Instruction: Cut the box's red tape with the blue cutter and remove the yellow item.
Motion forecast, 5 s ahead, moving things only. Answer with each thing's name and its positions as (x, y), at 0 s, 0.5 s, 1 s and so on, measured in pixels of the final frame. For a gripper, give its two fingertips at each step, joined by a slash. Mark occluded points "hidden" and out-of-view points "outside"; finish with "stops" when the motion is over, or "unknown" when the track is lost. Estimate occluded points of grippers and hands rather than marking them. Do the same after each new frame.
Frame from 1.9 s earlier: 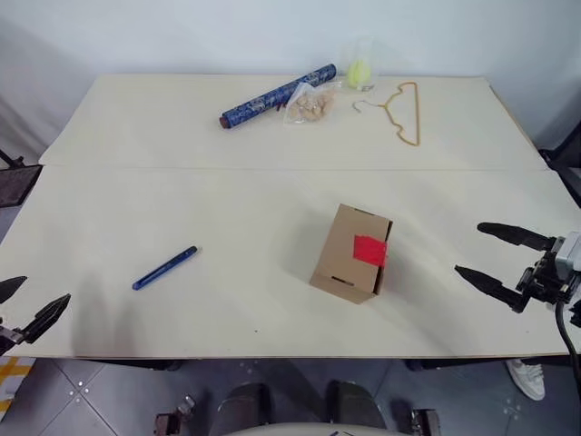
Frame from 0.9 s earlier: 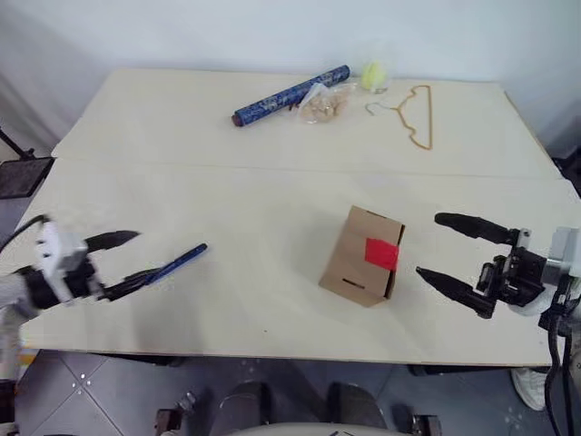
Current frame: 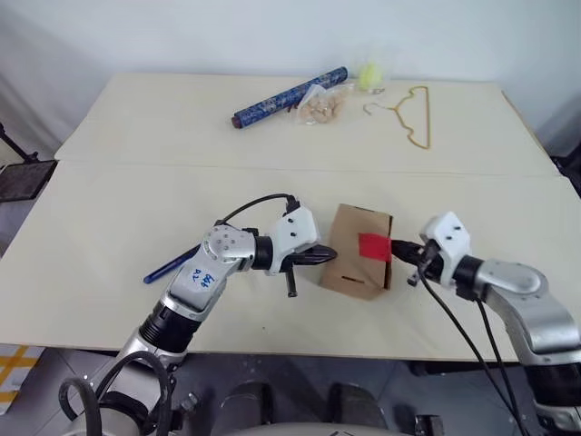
cardboard box with red tape: (358, 253) (350, 248) (354, 248) (351, 248) (349, 248) (346, 248) (346, 248) (350, 249) (354, 250) stops
blue cutter: (176, 262) (172, 264) (169, 266) (169, 266) (168, 267) (165, 269) (164, 269) (169, 266) (175, 262) (177, 259) (215, 268)
left gripper: (336, 253)/(337, 255) (306, 242)/(306, 244) (327, 276)/(328, 279) (329, 273)/(330, 276) (245, 248)/(258, 268) (94, 269)/(119, 294) (51, 289)/(75, 315) (136, 263)/(152, 295) (161, 259)/(170, 276) (170, 262)/(173, 268) (206, 268)/(208, 277)
right gripper: (389, 244)/(389, 248) (382, 237)/(382, 240) (378, 233)/(378, 236) (363, 218)/(363, 221) (418, 202)/(409, 225) (437, 215)/(426, 262) (411, 238)/(410, 300) (400, 245)/(402, 311) (397, 249)/(397, 314) (397, 251)/(396, 316) (405, 257)/(403, 319)

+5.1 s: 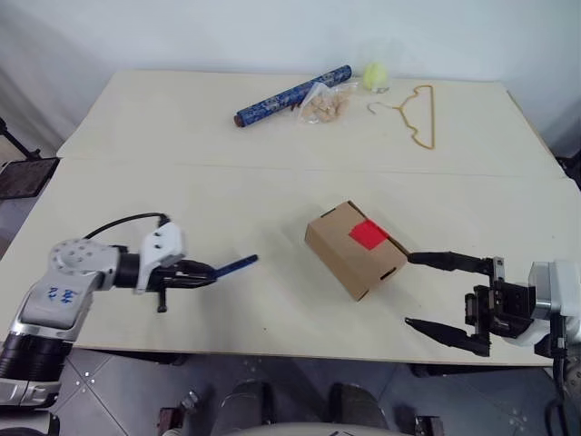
blue cutter: (224, 271) (311, 312) (331, 320) (334, 323) (334, 321) (334, 321) (333, 321) (333, 322) (339, 318) (354, 312) (363, 307)
left gripper: (215, 270)/(217, 279) (303, 309)/(304, 317) (324, 317)/(324, 324) (326, 318)/(326, 326) (325, 316)/(325, 324) (326, 317)/(326, 324) (324, 316)/(324, 324) (326, 318)/(326, 325) (332, 313)/(331, 321) (347, 306)/(345, 314) (363, 302)/(360, 311)
right gripper: (407, 258)/(405, 320) (421, 305)/(414, 360) (382, 330)/(380, 346) (362, 328)/(359, 331) (356, 322)/(354, 326) (354, 318)/(353, 322) (339, 316)/(339, 321) (343, 315)/(343, 321) (368, 313)/(364, 324) (380, 313)/(369, 326) (373, 308)/(361, 318)

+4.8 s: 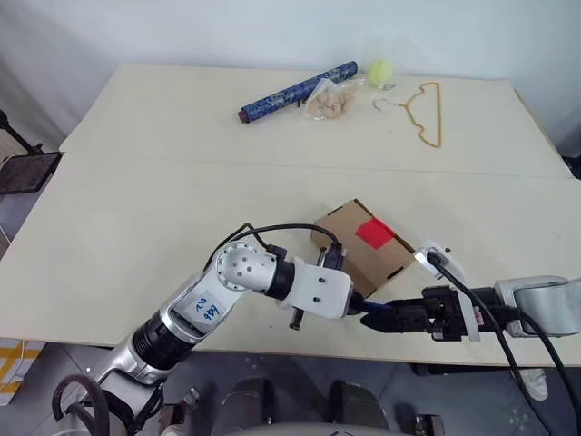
blue cutter: (365, 306) (360, 308) (360, 307) (392, 295) (424, 283) (440, 248) (421, 207) (399, 207) (399, 203) (400, 208) (405, 222)
left gripper: (364, 302)/(360, 311) (361, 302)/(359, 312) (360, 302)/(357, 312) (329, 280)/(328, 294) (299, 258)/(299, 277) (308, 232)/(309, 246) (350, 216)/(351, 219) (353, 224)/(354, 227) stops
right gripper: (379, 306)/(360, 321) (364, 310)/(361, 314) (365, 310)/(362, 314) (403, 300)/(400, 304) (440, 290)/(437, 295) (456, 255)/(453, 260) (431, 210)/(427, 215) (405, 209)/(402, 214) (404, 205)/(401, 210) (405, 211)/(403, 216) (410, 224)/(408, 229)

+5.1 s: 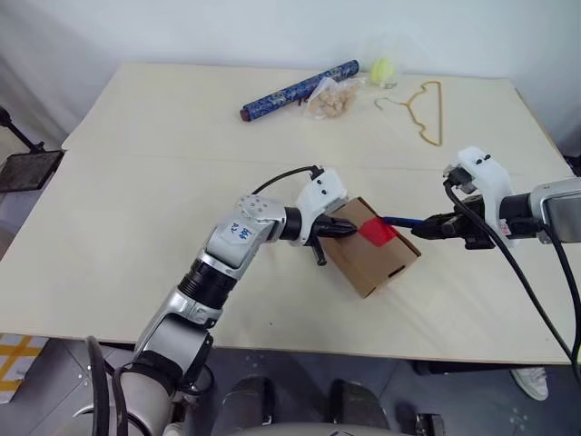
cardboard box with red tape: (368, 246) (368, 246) (368, 246) (363, 243) (357, 241) (354, 241) (355, 243) (349, 246) (338, 248) (322, 253) (319, 253)
blue cutter: (408, 223) (417, 228) (441, 251) (492, 208) (494, 214) (474, 237) (470, 248) stops
left gripper: (357, 227)/(357, 230) (358, 228)/(358, 231) (359, 229)/(359, 232) (319, 212)/(319, 215) (288, 222)/(288, 225) (287, 255)/(287, 258) (300, 266)/(300, 268) (308, 257)/(308, 260) (305, 253)/(305, 256) (284, 265)/(284, 267) (271, 248)/(271, 251)
right gripper: (413, 226)/(410, 231) (424, 232)/(420, 236) (449, 253)/(447, 258) (498, 216)/(495, 220) (494, 212)/(488, 219) (459, 207)/(447, 220) (414, 221)/(407, 229) (391, 247)/(389, 253) (369, 265)/(369, 269) (359, 265)/(358, 270) (370, 253)/(367, 261)

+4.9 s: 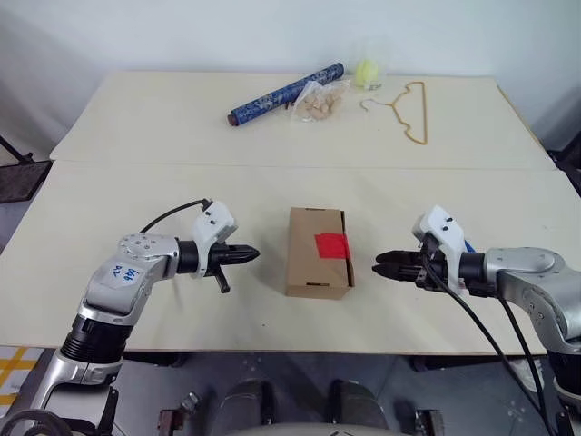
left gripper: (260, 252)/(260, 254) (317, 235)/(317, 238) (320, 236)/(320, 239) (324, 240)/(324, 243) (324, 242)/(324, 244) (323, 244)/(323, 246) (324, 246)/(324, 249) (324, 250)/(324, 253) (322, 252)/(322, 254) stops
right gripper: (376, 258)/(371, 268) (348, 232)/(348, 234) (345, 244)/(345, 247) (345, 249)/(345, 252) (347, 248)/(347, 252) (349, 248)/(349, 252) (357, 250)/(357, 253) (372, 254)/(372, 258) (391, 245)/(391, 248) (373, 240)/(373, 243) (351, 250)/(351, 253)

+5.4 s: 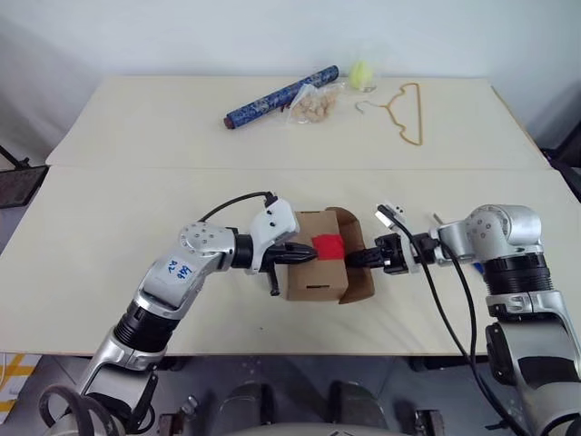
cardboard box with red tape: (328, 255) (351, 252) (379, 249) (408, 245) (399, 232) (385, 220) (386, 219) (385, 219) (388, 218) (394, 219) (399, 219)
blue cutter: (463, 248) (466, 250) (471, 251) stops
left gripper: (318, 253)/(318, 255) (336, 250)/(336, 253) (359, 248)/(359, 251) (383, 245)/(383, 248) (364, 239)/(364, 242) (347, 246)/(347, 249) (349, 242)/(349, 245) (353, 236)/(353, 238) (390, 210)/(390, 213) (389, 216)/(389, 219) (389, 219)/(389, 222)
right gripper: (343, 260)/(343, 263) (366, 255)/(366, 258) (395, 250)/(395, 254) (424, 246)/(424, 250) (412, 227)/(413, 231) (394, 208)/(396, 212) (396, 205)/(398, 209) (395, 204)/(397, 208) (400, 204)/(402, 208) (411, 205)/(413, 209) (419, 206)/(421, 210)

